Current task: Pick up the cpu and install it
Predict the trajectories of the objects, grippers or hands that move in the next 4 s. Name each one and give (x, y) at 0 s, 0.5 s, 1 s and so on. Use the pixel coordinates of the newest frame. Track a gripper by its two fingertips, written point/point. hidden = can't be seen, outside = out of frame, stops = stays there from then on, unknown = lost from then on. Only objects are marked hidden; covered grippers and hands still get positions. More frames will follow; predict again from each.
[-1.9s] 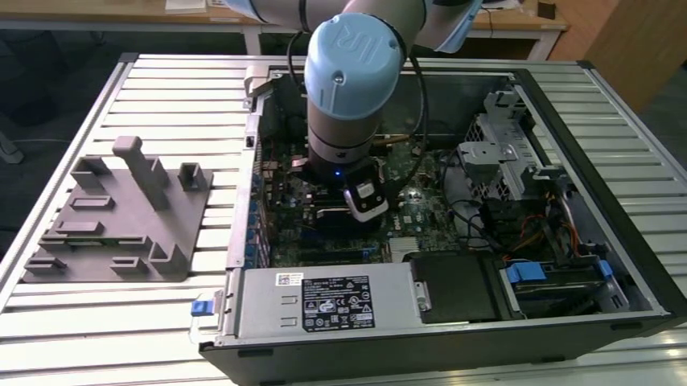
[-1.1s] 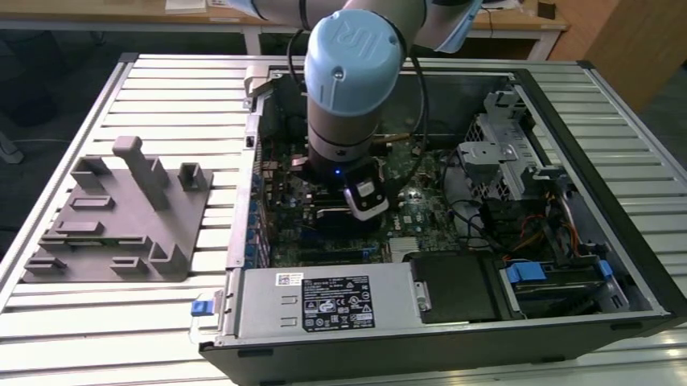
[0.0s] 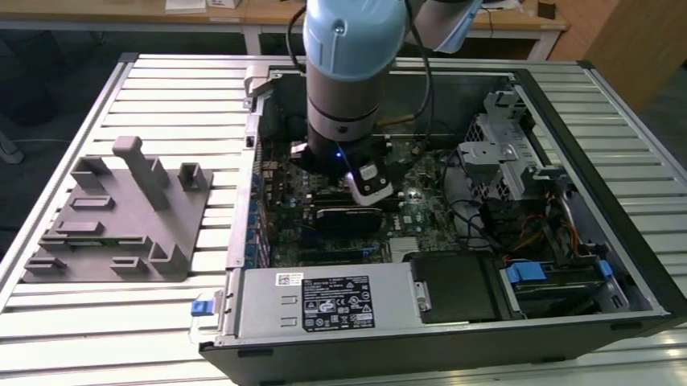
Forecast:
gripper: (332, 180)/(332, 180) (336, 180)/(335, 180) (343, 179)/(343, 179) (348, 174)/(348, 174) (353, 170)/(352, 170) (358, 168)/(358, 168) stops

